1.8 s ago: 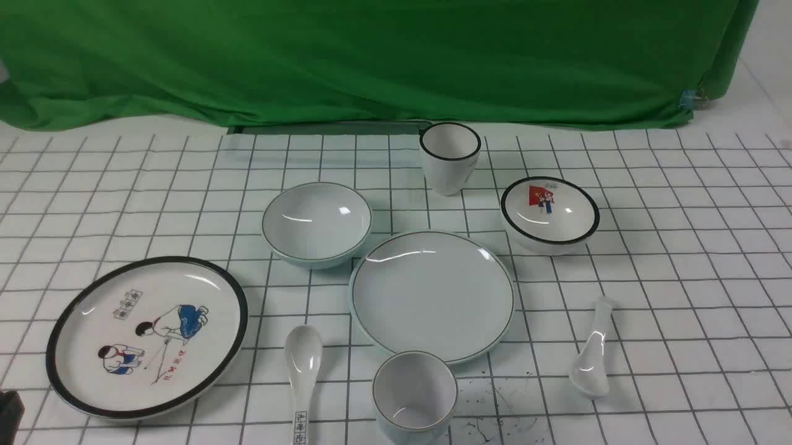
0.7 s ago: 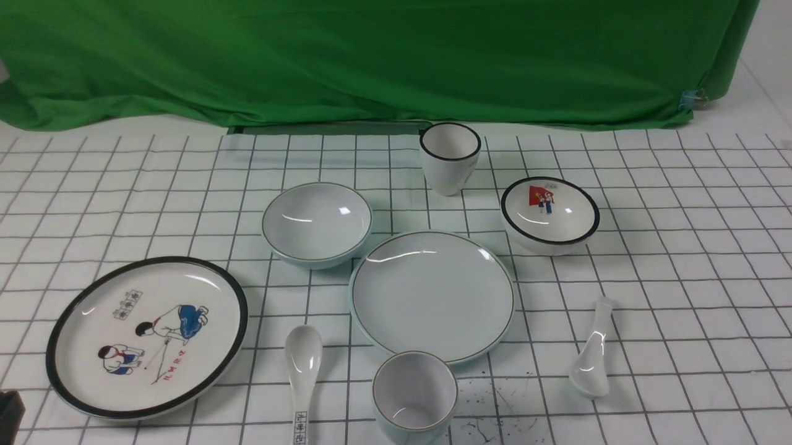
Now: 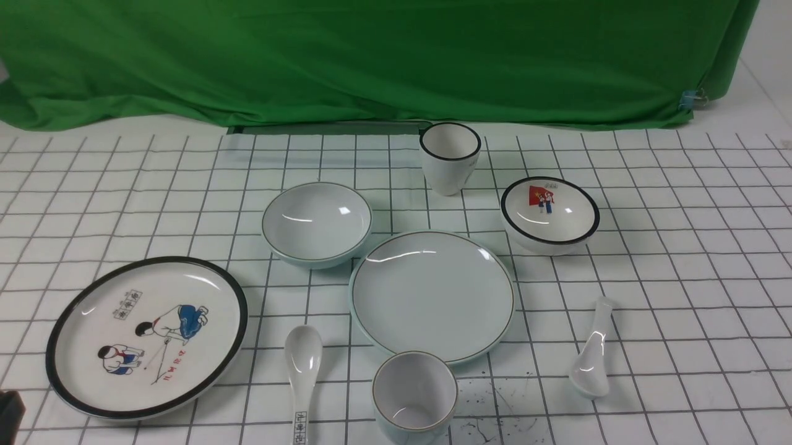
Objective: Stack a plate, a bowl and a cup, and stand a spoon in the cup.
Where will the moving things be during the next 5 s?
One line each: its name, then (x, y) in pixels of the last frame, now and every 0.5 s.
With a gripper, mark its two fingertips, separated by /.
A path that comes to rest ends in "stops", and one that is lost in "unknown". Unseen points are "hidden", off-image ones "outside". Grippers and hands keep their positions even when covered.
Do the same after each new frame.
pale blue bowl: (317, 225) (317, 225) (317, 225) (317, 225) (317, 225) (317, 225) (322, 206) (438, 218) (439, 246) (440, 274) (441, 279)
robot's left gripper: outside outside outside (17, 200)/(18, 200) (222, 172)/(235, 175) (254, 196)/(293, 197) (282, 179)/(285, 179) (394, 172)/(397, 173) (408, 236)/(410, 236) (402, 230)/(422, 233) (268, 32)/(297, 42)
robot's right gripper: outside outside outside outside (625, 364)/(626, 363) (605, 339)/(606, 338) (605, 335)/(606, 334) (679, 288)/(681, 286) (686, 284)/(688, 283) (682, 271)/(685, 269) (611, 283)/(628, 264)

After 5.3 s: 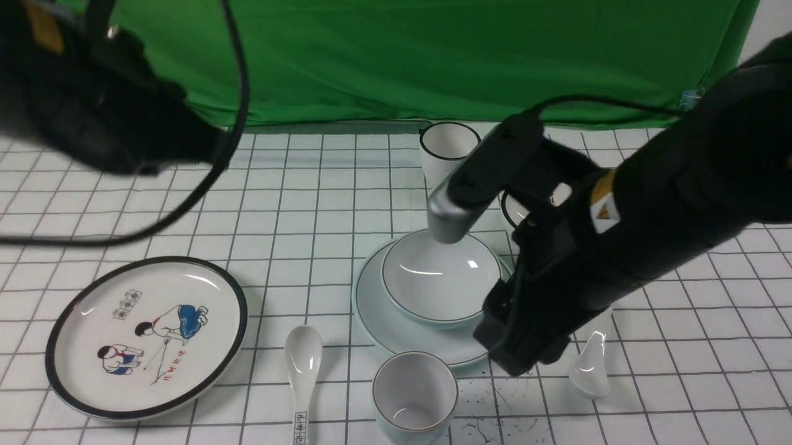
pale blue cup: (415, 398) (415, 398) (425, 328) (434, 282) (439, 272) (443, 266) stops
plain white ceramic spoon: (593, 352) (593, 352) (593, 352) (593, 352) (593, 352) (593, 352) (593, 352) (597, 353) (621, 357) (549, 218) (476, 203)
robot's left gripper: (190, 130)/(190, 131) (125, 267)/(125, 267) (117, 272)/(117, 272) (116, 279)/(116, 279) (115, 278)/(115, 278) (115, 277)/(115, 277) (114, 286)/(114, 286) stops
robot's right gripper: (482, 342)/(509, 299) (432, 382)/(463, 342) (427, 383)/(432, 377) (458, 215)/(464, 211) (454, 256)/(460, 252) (459, 243)/(508, 211) (588, 312)/(634, 296) (573, 330)/(623, 326) (587, 330)/(602, 328) (524, 190)/(539, 187) (423, 142)/(437, 137)

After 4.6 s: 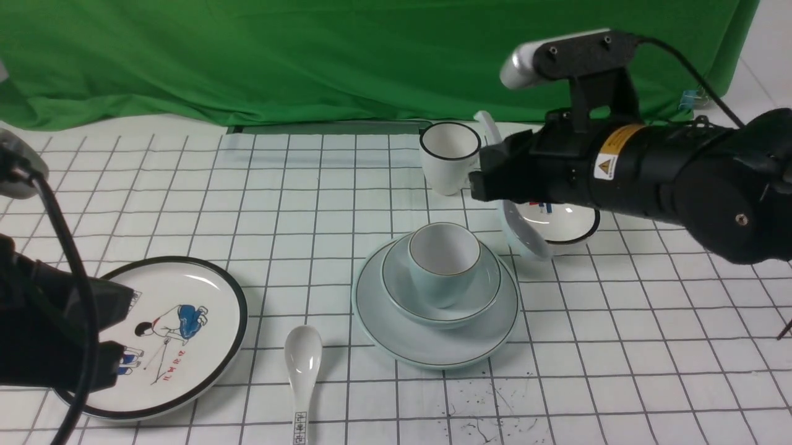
plain white ceramic spoon: (511, 193) (463, 207) (436, 219) (433, 230) stops
robot's left gripper: (114, 287)/(114, 287) (114, 287)/(114, 287) (115, 284)/(115, 284) (17, 308)/(17, 308) outside stops
robot's right gripper: (488, 161)/(503, 156) (419, 159)/(433, 154) (414, 190)/(429, 184) (450, 134)/(464, 128) (636, 113)/(637, 113) (752, 105)/(757, 102) (746, 165)/(748, 164) outside outside stops

